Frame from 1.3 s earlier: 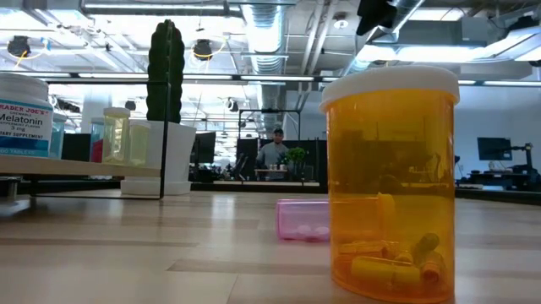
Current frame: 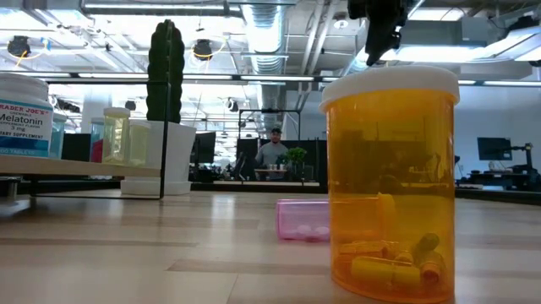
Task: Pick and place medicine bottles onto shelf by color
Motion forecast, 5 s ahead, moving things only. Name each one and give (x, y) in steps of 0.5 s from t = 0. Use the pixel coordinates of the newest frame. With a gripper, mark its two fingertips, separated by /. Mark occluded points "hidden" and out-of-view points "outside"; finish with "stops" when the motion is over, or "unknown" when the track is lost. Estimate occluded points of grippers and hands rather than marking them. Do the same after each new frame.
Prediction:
robot's right gripper: (366, 53)/(369, 65) (355, 49)/(358, 61) (337, 42)/(341, 54) stops

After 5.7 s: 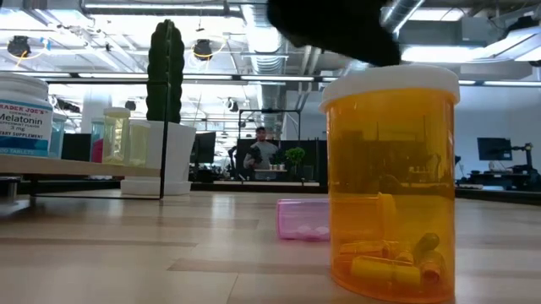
large orange pill bottle: (391, 184) (391, 184) (352, 124) (312, 64) hidden hidden hidden hidden hidden hidden hidden
robot's left gripper: (381, 64)/(364, 4) (410, 115)/(418, 91) (404, 127)/(405, 116) (355, 52)/(339, 33) outside outside outside outside outside outside outside

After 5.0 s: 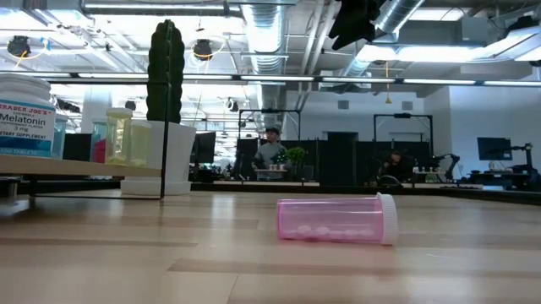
robot's right gripper: (329, 37)/(333, 49) (329, 37)/(333, 50) (329, 37)/(333, 49) (329, 37)/(333, 49) (329, 37)/(333, 49) (329, 37)/(333, 49) (329, 37)/(333, 49) (305, 12)/(311, 28) outside/(342, 25) outside (359, 41)/(350, 71)

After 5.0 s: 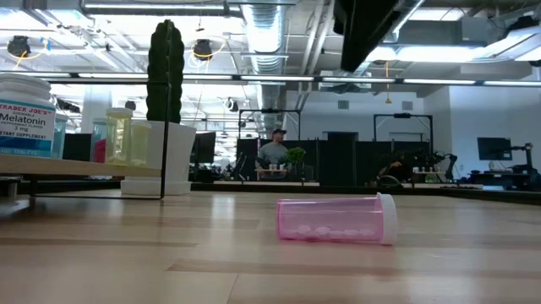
pink pill bottle: (337, 220) (337, 220) (337, 220) (338, 218) (353, 192) (405, 98) hidden hidden hidden hidden hidden
robot's right gripper: (359, 41)/(350, 71) (339, 71)/(330, 103) (363, 181)/(351, 193) (373, 231)/(362, 230) (374, 233)/(366, 232) (434, 52)/(423, 78) outside outside outside outside outside

